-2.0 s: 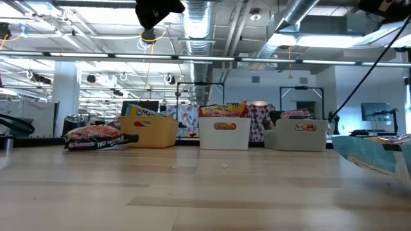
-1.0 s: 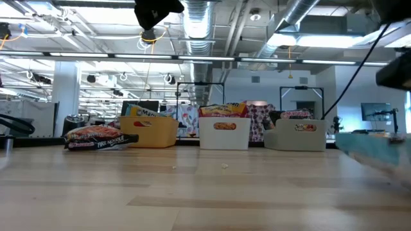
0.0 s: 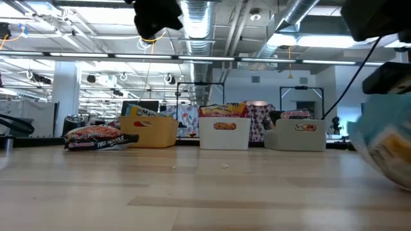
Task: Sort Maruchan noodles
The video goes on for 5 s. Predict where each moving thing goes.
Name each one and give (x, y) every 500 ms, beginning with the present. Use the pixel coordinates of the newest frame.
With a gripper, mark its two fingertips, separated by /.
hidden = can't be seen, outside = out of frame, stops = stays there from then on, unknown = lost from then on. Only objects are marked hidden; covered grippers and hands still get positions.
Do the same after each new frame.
teal and yellow Maruchan noodle packet: (398, 138) (351, 105) (303, 79) (252, 61) (229, 47) (224, 41) (226, 42) (228, 46) (222, 45) (201, 37) (168, 1)
robot's left gripper: (182, 23)/(181, 13) (199, 31)/(203, 13) (203, 37)/(210, 18) (203, 38)/(211, 19) (203, 38)/(211, 19) (210, 26)/(216, 6) (208, 36)/(215, 16) (212, 34)/(214, 28) (212, 33)/(212, 33) (191, 22)/(191, 22) outside
robot's right gripper: outside (388, 96)/(387, 96) (296, 68)/(296, 68) (250, 50)/(250, 50) (238, 42)/(238, 42) (232, 39)/(232, 39) (230, 31)/(230, 31) (233, 34)/(233, 34) (235, 36)/(235, 36) (241, 15)/(241, 17) outside

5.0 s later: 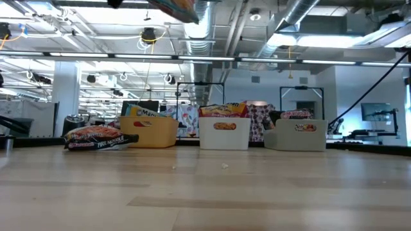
teal and yellow Maruchan noodle packet: (168, 1) (158, 29) (151, 58) (146, 85) (148, 98) (149, 103) (150, 106) (150, 106) (150, 106) (150, 107) (147, 113)
robot's left gripper: outside (145, 16)/(145, 16) (138, 60)/(138, 60) (134, 74)/(134, 74) (137, 91)/(137, 91) (137, 105)/(138, 104) (136, 101)/(140, 98) (135, 76)/(140, 71) (153, 57)/(155, 53) (163, 87)/(166, 84) (152, 108)/(155, 106)
robot's right gripper: outside outside outside outside outside outside outside outside outside outside outside/(268, 3)

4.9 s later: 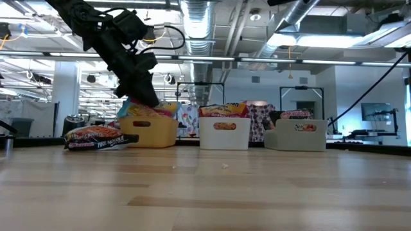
robot's left gripper: (155, 105)/(158, 104) (150, 108)/(153, 107) (152, 101)/(154, 99) (127, 102)/(130, 101) (128, 117)/(131, 116) (132, 119)/(135, 118) (129, 102)/(132, 100) (157, 85)/(160, 84) (152, 94)/(156, 93) (139, 105)/(143, 104) (140, 100)/(143, 99)

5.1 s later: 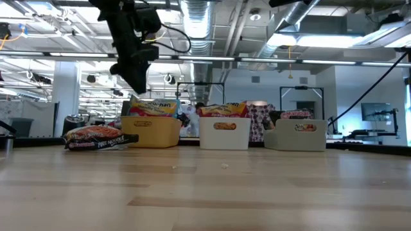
robot's left gripper: (141, 94)/(144, 94) (126, 81)/(129, 79) (97, 74)/(99, 72) (78, 70)/(79, 67) (90, 86)/(92, 84) (108, 98)/(111, 97) (100, 118)/(104, 118) (89, 138)/(93, 141) (88, 141)/(90, 142) (87, 143)/(88, 142) (96, 130)/(96, 130)
robot's right gripper: outside/(270, 3) outside/(272, 4) outside/(274, 4) outside/(275, 5) outside/(275, 6) outside/(276, 8) (282, 11)/(279, 22) (280, 8)/(278, 20) (280, 7)/(277, 20) outside/(273, 13) outside

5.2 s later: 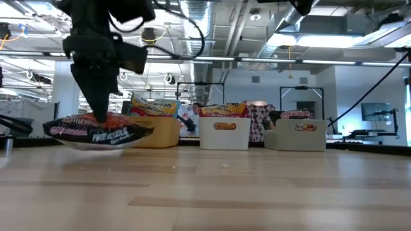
black Maruchan Fire Noodle packet: (98, 131) (122, 100) (152, 64) (175, 42) (186, 34) (191, 34) (194, 37) (199, 43) (222, 55) (259, 65) (295, 51)
robot's left gripper: (102, 122)/(102, 122) (121, 94)/(121, 94) (151, 50)/(151, 50) (169, 33)/(169, 33) (179, 26)/(179, 26) (192, 20)/(192, 20) (194, 29)/(194, 29) (194, 32)/(195, 29) (193, 31)/(195, 25) (192, 28)/(194, 20) (192, 29)/(193, 20)
robot's right gripper: outside outside outside/(234, 11) (222, 11)/(228, 36) (207, 2)/(210, 31) (206, 10)/(212, 38) (208, 19)/(211, 32) (210, 25)/(210, 26) (225, 42)/(225, 42) (261, 47)/(261, 47) (297, 32)/(297, 32)

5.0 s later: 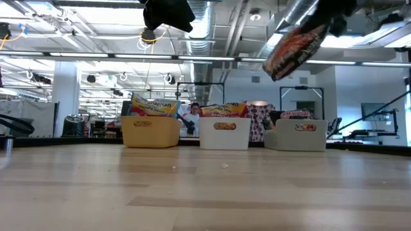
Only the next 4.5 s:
black Maruchan Fire Noodle packet: (295, 51) (301, 72) (301, 85) (302, 95) (300, 106) (300, 110) (301, 111) stops
robot's right gripper: (297, 32)/(297, 32) (306, 57)/(306, 57) (304, 68)/(304, 68) (303, 80)/(303, 80) (299, 96)/(300, 96) (301, 103)/(303, 101) (308, 98)/(311, 96) (313, 91)/(318, 90) (308, 84)/(314, 87) (304, 105)/(311, 107)

